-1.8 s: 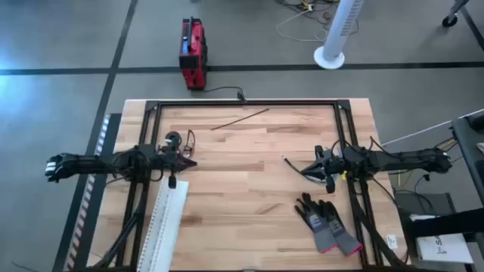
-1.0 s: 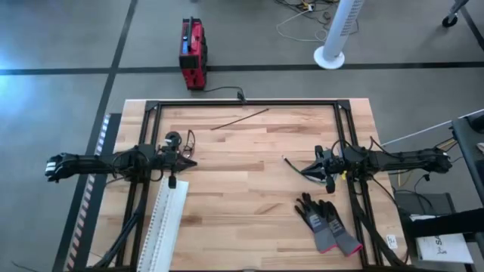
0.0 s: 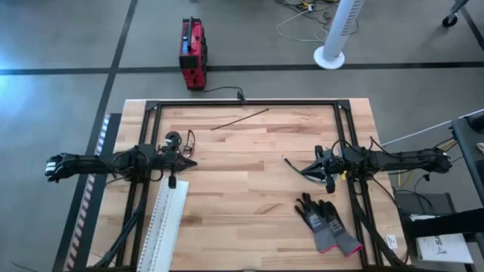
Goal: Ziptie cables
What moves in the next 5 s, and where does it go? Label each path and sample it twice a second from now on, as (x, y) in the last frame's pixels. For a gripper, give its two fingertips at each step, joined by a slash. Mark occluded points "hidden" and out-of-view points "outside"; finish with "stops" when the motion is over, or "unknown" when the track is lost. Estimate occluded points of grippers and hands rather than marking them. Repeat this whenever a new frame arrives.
black zip tie: (240, 119) (240, 119) (240, 119) (240, 119) (240, 119) (240, 119) (240, 119) (240, 119) (243, 121) (246, 130) (250, 141)
right gripper: (300, 173)/(300, 172) (303, 164)/(303, 163) (305, 156)/(305, 154) (286, 150)/(288, 145) (262, 145)/(267, 136) (251, 134)/(256, 124) (248, 119)/(253, 110) (258, 115)/(259, 107) (264, 117)/(264, 114) (263, 136)/(263, 135) (262, 160)/(262, 159)

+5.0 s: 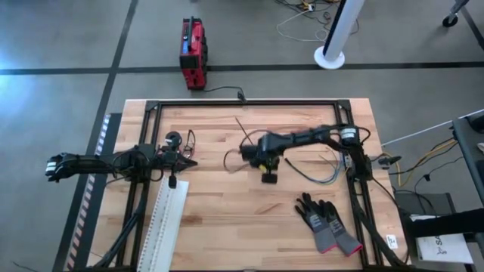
bundle of multicoloured wires: (319, 172) (319, 172) (319, 172) (316, 158) (312, 135) (318, 114) (300, 122) (271, 129) (260, 132) (250, 135) (249, 135)
right gripper: (262, 162)/(262, 160) (266, 165)/(264, 159) (280, 162)/(280, 157) (282, 148)/(283, 145) (281, 128)/(282, 126) (298, 107)/(299, 106) (272, 115)/(272, 114) (243, 131)/(243, 129) (230, 140)/(230, 138) (220, 148)/(220, 144) (226, 153)/(226, 145)

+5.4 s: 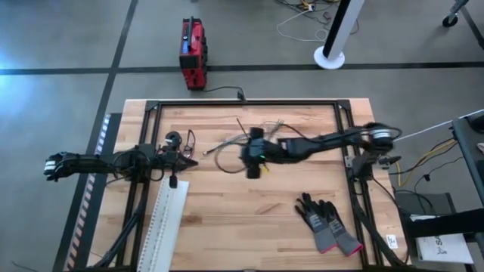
left gripper: (198, 163)/(198, 165) (198, 163)/(198, 165) (198, 163)/(198, 165) (196, 152)/(197, 153) (193, 129)/(195, 130) (208, 127)/(209, 129) (226, 120)/(227, 125) (235, 118)/(235, 126) stops
right gripper: (244, 159)/(244, 150) (266, 171)/(267, 161) (270, 165)/(271, 156) (268, 172)/(269, 162) (267, 174)/(268, 164) (263, 174)/(263, 165) (264, 182)/(264, 172) (268, 187)/(267, 177) (268, 184)/(267, 175) (266, 180)/(266, 172) (264, 174)/(265, 168)

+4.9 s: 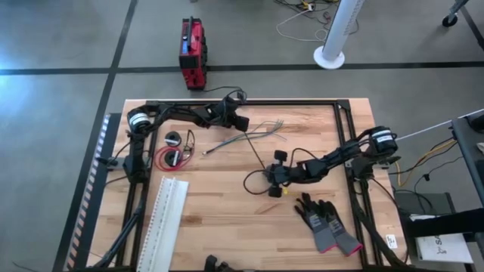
left gripper: (239, 119)/(235, 128) (235, 121)/(227, 128) (219, 136)/(213, 144) (221, 138)/(214, 146) (230, 129)/(223, 137) (240, 121)/(232, 128) (247, 116)/(239, 124) (252, 119)/(243, 127) (253, 121)/(244, 127) (251, 123)/(247, 126) (247, 126)/(245, 126)
right gripper: (264, 175)/(265, 168) (264, 170)/(265, 169) (258, 174)/(258, 172) (255, 176)/(255, 175) (257, 176)/(257, 175) (259, 177)/(259, 175) (259, 177)/(259, 175) (259, 177)/(259, 175) (259, 177)/(259, 175) (260, 177)/(260, 174) (261, 176)/(263, 170)

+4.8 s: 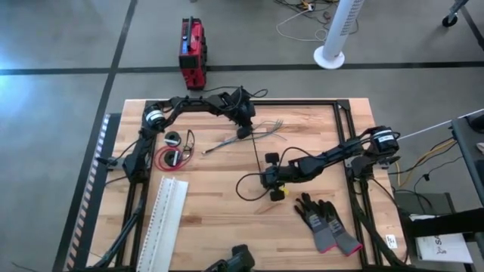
black zip tie: (255, 149) (259, 140) (259, 136) (257, 135) (256, 135) (256, 135) (254, 141) (248, 149) (241, 152) stops
left gripper: (250, 125)/(249, 125) (241, 127)/(240, 128) (235, 130)/(233, 131) (233, 131)/(232, 131) (233, 131)/(231, 131) (232, 130)/(231, 131) (231, 134)/(229, 134) (229, 136)/(228, 137) (224, 141)/(222, 141) (219, 144)/(218, 145) (219, 145)/(217, 147)
right gripper: (260, 177)/(261, 172) (262, 175)/(265, 166) (268, 155)/(273, 147) (273, 142)/(278, 135) (274, 138)/(278, 132) (274, 140)/(276, 136) (273, 148)/(274, 146) (265, 160)/(266, 159) (258, 163)/(258, 162) stops

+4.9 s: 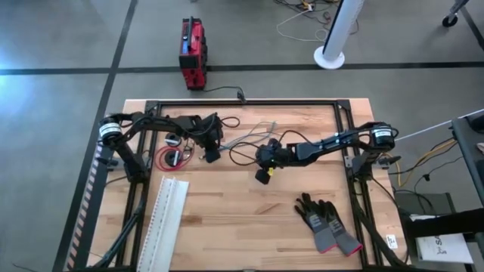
black zip tie: (239, 153) (238, 156) (238, 159) (238, 162) (239, 164) (241, 162) stops
bundle of multicoloured wires: (243, 141) (244, 144) (245, 146) stops
left gripper: (219, 144)/(217, 146) (220, 148)/(216, 150) (222, 151)/(216, 154) (226, 153)/(218, 158) (234, 157)/(227, 163) (240, 160)/(235, 165) (242, 161)/(240, 164) stops
right gripper: (258, 161)/(259, 159) (257, 170)/(258, 168) (257, 178)/(257, 176) (257, 186)/(257, 184) (257, 188)/(257, 185) (256, 187)/(256, 184) (257, 189)/(257, 186) (258, 190)/(258, 187) (258, 189)/(259, 186) stops

